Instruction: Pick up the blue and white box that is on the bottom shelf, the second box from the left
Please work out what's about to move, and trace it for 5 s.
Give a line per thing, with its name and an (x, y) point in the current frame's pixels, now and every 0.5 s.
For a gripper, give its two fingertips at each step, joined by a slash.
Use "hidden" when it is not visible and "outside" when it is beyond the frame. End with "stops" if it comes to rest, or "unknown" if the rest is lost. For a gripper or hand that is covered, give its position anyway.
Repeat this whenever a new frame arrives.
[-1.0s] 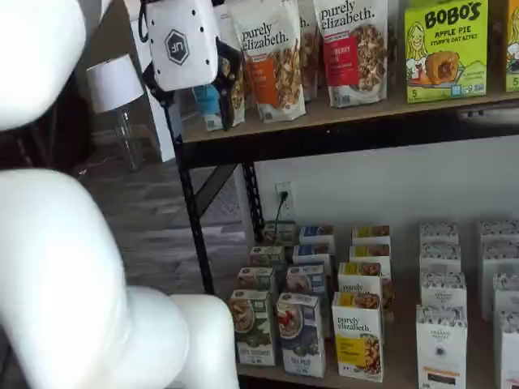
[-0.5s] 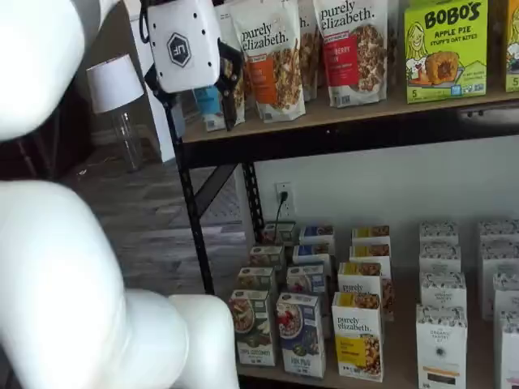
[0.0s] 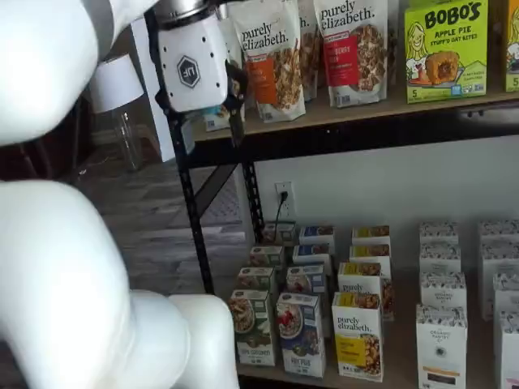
gripper: (191, 147)/(236, 141) (202, 178)/(244, 173) (215, 210)/(255, 206) (225, 235)/(264, 234) (230, 258)/(267, 258) (235, 273)/(270, 274) (238, 284)/(271, 285) (246, 286)/(278, 287) (253, 285)/(284, 285) (259, 292)/(289, 292) (263, 294)/(292, 294)

